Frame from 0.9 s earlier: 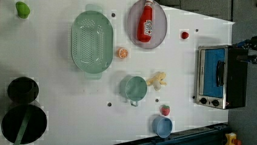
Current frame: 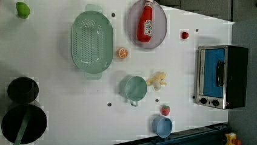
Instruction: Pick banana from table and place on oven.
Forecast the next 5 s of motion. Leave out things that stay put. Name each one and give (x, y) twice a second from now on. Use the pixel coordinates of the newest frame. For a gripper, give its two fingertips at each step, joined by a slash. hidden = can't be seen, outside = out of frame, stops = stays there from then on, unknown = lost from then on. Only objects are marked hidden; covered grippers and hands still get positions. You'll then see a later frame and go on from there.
peeled toy banana: (157, 81) (157, 81) (157, 81) (157, 80) (157, 79) (156, 78) (163, 72) (192, 66) (229, 71) (252, 70) (252, 74)
black robot gripper: outside outside (176, 74)/(188, 86) (168, 70)/(179, 80) (161, 75)/(169, 82) (153, 80)/(160, 84) (158, 74)/(165, 79) (185, 69)/(195, 76) (223, 72)/(234, 81) (249, 69)/(256, 79) (248, 74)/(256, 84)

